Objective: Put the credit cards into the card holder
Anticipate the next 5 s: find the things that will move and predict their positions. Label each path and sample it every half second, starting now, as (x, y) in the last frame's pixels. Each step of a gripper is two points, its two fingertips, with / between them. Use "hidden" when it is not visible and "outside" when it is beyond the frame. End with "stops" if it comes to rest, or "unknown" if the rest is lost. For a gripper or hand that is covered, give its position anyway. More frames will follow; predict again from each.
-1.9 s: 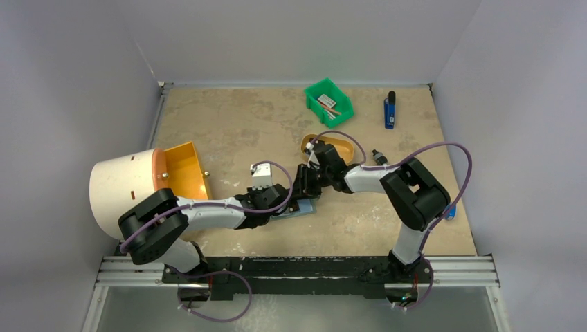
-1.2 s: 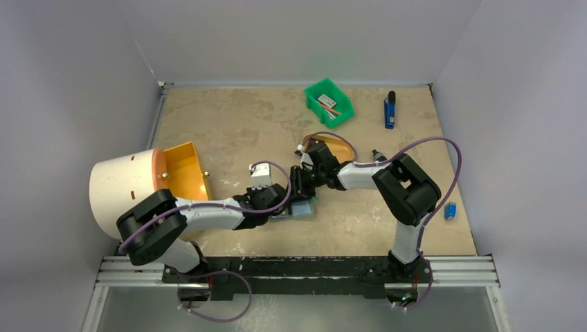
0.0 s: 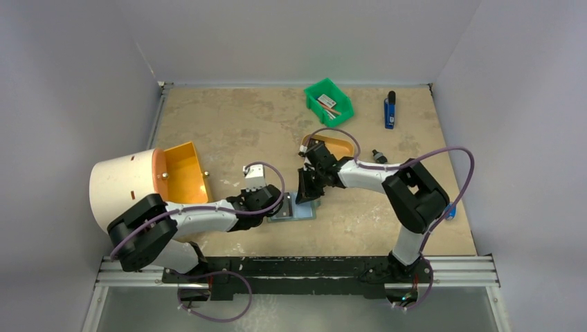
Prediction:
grey-green card holder: (293, 206) (293, 207) (293, 207) (293, 207) (293, 207) (294, 205) (296, 202) (306, 202) (317, 202) stops
robot's left gripper: (262, 201)/(263, 200) (264, 200)/(265, 200) (265, 200)/(266, 200) (260, 194)/(261, 194) (257, 194)/(259, 193) (259, 187)/(261, 187) (257, 186)/(258, 186) (257, 188)/(258, 187) (261, 188)/(263, 187) stops
robot's right gripper: (296, 202)/(297, 202) (291, 203)/(291, 203) (290, 204)/(290, 204) (310, 191)/(325, 191) (320, 202)/(322, 202) (321, 195)/(321, 195) (316, 187)/(316, 187) (330, 187)/(330, 187) (307, 192)/(307, 192) (295, 203)/(305, 201) (321, 171)/(329, 170)

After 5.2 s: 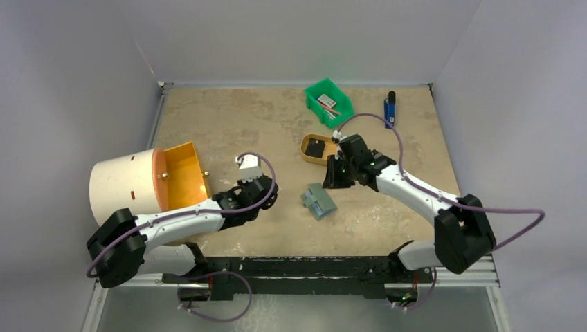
grey-green card holder: (319, 201) (318, 203) (312, 204) (310, 203) (309, 202) (308, 202) (307, 202) (305, 203) stops
robot's left gripper: (264, 189)/(265, 189) (277, 191)/(278, 191) (293, 187)/(294, 187) (304, 192)/(305, 191) (303, 192)/(303, 191) (300, 193)/(301, 193) (300, 193)/(301, 193) (300, 193)/(301, 193) (299, 193)/(300, 193) (288, 192)/(290, 192) (284, 199)/(289, 199)
robot's right gripper: (323, 186)/(328, 185) (314, 200)/(318, 199) (308, 204)/(311, 203) (304, 203)/(308, 202) (306, 198)/(318, 197) (313, 201)/(326, 206) (316, 198)/(329, 202) (310, 200)/(318, 202) (308, 209)/(310, 211) stops

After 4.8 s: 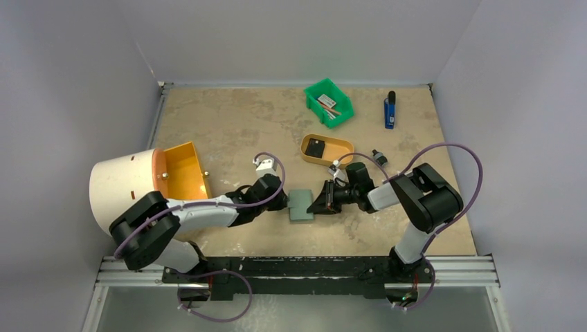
grey-green card holder: (301, 205) (301, 205) (301, 205) (300, 205) (299, 205) (299, 205) (299, 206) (298, 206) (297, 206) (295, 207) (302, 180)
robot's left gripper: (286, 199)/(287, 198) (283, 196)/(293, 196) (288, 199)/(289, 199) (285, 201)/(286, 201) (281, 200)/(283, 200) (273, 194)/(288, 193) (284, 202)/(290, 201) (286, 201)/(287, 201) (284, 202)/(285, 202) (285, 202)/(286, 202) (268, 183)/(277, 181)
robot's right gripper: (308, 210)/(309, 211) (308, 210)/(309, 211) (307, 209)/(309, 210) (304, 206)/(309, 210) (300, 209)/(305, 213) (300, 208)/(305, 211) (300, 208)/(305, 211) (300, 207)/(305, 211) (298, 210)/(303, 213) (297, 214)/(298, 214) (303, 190)/(304, 190)

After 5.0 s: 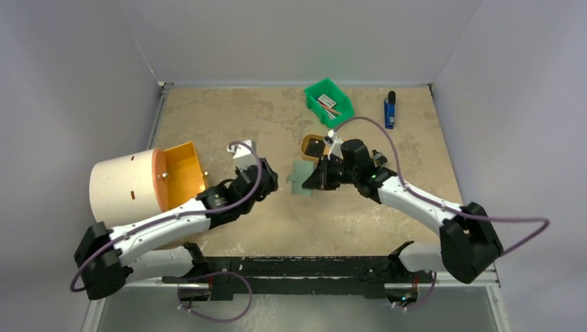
grey-green card holder: (303, 178) (311, 138) (320, 105) (327, 101) (323, 103) (310, 104) (296, 102) (276, 143) (293, 190) (299, 194) (299, 191)
robot's left gripper: (266, 177)/(276, 175) (232, 124)/(248, 114) (279, 115)/(297, 110) (293, 115)/(311, 112) (292, 111)/(309, 107) (306, 112)/(311, 111) (289, 109)/(293, 108) (264, 144)/(268, 146) (283, 189)/(284, 196) (289, 193)/(290, 200) (289, 191)/(290, 197)
robot's right gripper: (304, 185)/(305, 185) (319, 120)/(321, 118) (328, 106)/(330, 105) (333, 105)/(335, 105) (329, 107)/(331, 106) (323, 109)/(324, 109) (293, 133)/(312, 107) (318, 166)/(338, 141) (316, 203)/(317, 171) (305, 199)/(302, 178) (305, 194)/(304, 191)

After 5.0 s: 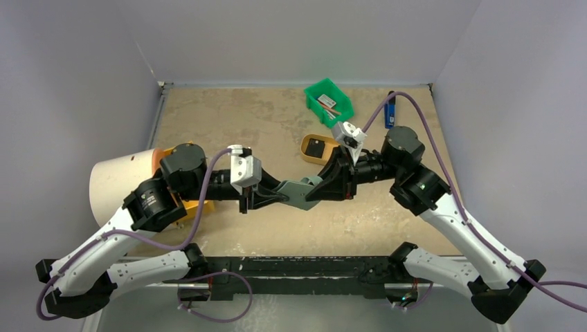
grey-green card holder: (299, 194) (304, 162) (307, 143) (309, 138) (306, 138) (299, 138) (295, 139) (295, 144) (293, 144) stops
robot's left gripper: (289, 191)/(290, 198) (276, 152)/(287, 177) (295, 133)/(305, 147) (307, 134)/(308, 139) (312, 137)/(313, 141) (305, 141)/(306, 144) (292, 133)/(295, 134) (295, 141)/(298, 142) (293, 141)/(296, 142) stops
robot's right gripper: (305, 194)/(304, 192) (314, 166)/(314, 162) (316, 145)/(317, 143) (318, 144)/(318, 142) (318, 145)/(318, 143) (317, 154)/(324, 139) (333, 146)/(348, 128) (316, 141)/(324, 133) (316, 141)/(320, 137) stops

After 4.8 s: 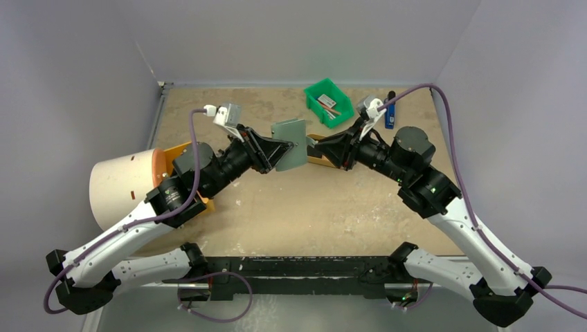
robot's right gripper: (316, 143)/(320, 140) (314, 144)/(315, 142) (316, 144)/(316, 144) (313, 150)/(313, 150) (309, 152)/(309, 152) (306, 151)/(306, 151) stops

